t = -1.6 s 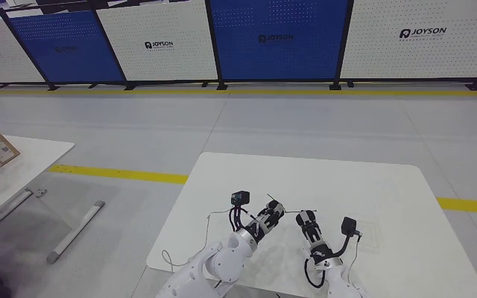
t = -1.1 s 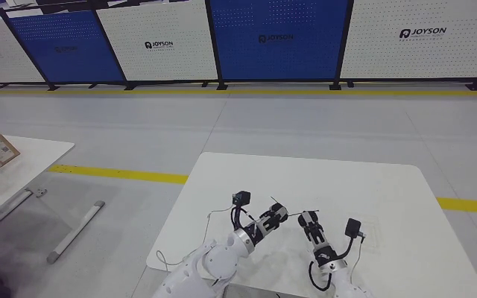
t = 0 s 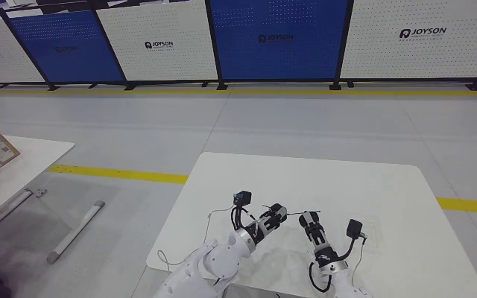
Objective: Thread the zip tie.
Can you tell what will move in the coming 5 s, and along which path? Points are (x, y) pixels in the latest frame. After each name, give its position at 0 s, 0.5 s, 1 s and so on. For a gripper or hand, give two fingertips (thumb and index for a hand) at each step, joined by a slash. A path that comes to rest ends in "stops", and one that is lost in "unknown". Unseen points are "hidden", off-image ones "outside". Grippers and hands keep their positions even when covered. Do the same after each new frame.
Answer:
black zip tie: (275, 210) (275, 211) (276, 213) (276, 213) (276, 215) (277, 214) (278, 212) (279, 209) (279, 201) (276, 198) (275, 197)
black zip tie: (304, 213) (303, 214) (301, 214) (302, 214) (304, 214) (305, 214) (305, 212) (305, 210) (303, 198) (299, 193) (298, 191)
robot's left gripper: (285, 207)/(287, 207) (286, 208)/(286, 208) (287, 210)/(288, 210) (287, 210)/(288, 210) (276, 211)/(294, 207) (278, 211)/(293, 208) (287, 209)/(287, 209) (289, 209)/(289, 209) (285, 198)/(285, 198) (279, 194)/(279, 194) (281, 194)/(282, 194)
robot's right gripper: (304, 211)/(304, 211) (303, 211)/(303, 211) (300, 212)/(300, 212) (300, 212)/(300, 212) (304, 212)/(304, 212) (305, 212)/(305, 212) (304, 211)/(304, 211) (301, 209)/(301, 210) (311, 209)/(317, 220) (303, 212)/(321, 223) (295, 216)/(321, 222)

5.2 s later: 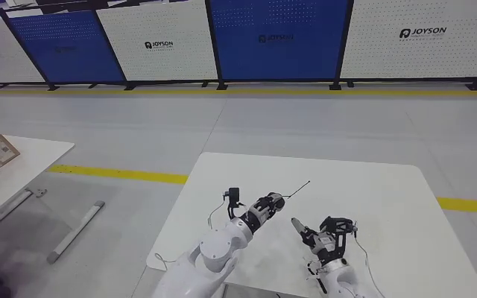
black zip tie: (276, 197) (281, 201) (287, 207) (287, 208) (289, 210) (291, 213) stops
black zip tie: (297, 191) (302, 196) (309, 203) (310, 205) (312, 208) stops
robot's left gripper: (281, 194)/(281, 193) (285, 198)/(286, 198) (291, 205)/(291, 204) (292, 206)/(292, 205) (294, 209)/(294, 209) stops
robot's right gripper: (291, 219)/(324, 219) (290, 219)/(321, 219) (290, 214)/(309, 213) (293, 213)/(304, 212) (293, 213)/(302, 211) (293, 213)/(300, 212) (296, 213)/(296, 213) (295, 214)/(295, 214) (292, 214)/(306, 212) (296, 212)/(302, 211) (298, 213)/(299, 213)

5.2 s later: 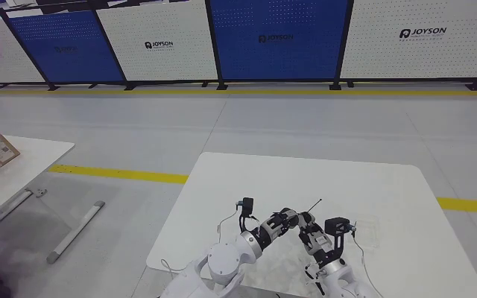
black zip tie: (293, 213) (291, 212) (289, 212) (289, 213) (286, 208) (288, 209) (289, 211) (289, 212) (283, 209) (272, 203) (263, 197)
black zip tie: (310, 209) (306, 212) (301, 216) (300, 218) (296, 214) (299, 214) (300, 216) (300, 220) (293, 217) (282, 211) (273, 206)
robot's left gripper: (296, 210)/(296, 210) (296, 209)/(296, 209) (296, 208)/(297, 208) (298, 210)/(298, 209) (295, 206)/(295, 206) (295, 205)/(296, 204) (296, 207)/(296, 207) (298, 208)/(298, 208) (298, 209)/(298, 209) (280, 193)/(280, 193) (262, 192)/(262, 192)
robot's right gripper: (297, 213)/(298, 213) (296, 214)/(296, 214) (297, 215)/(297, 215) (296, 215)/(296, 215) (295, 215)/(295, 215) (288, 219)/(301, 216) (294, 214)/(294, 214) (293, 215)/(293, 215) (292, 215)/(293, 215) (313, 213)/(331, 211) (401, 223)/(412, 230)

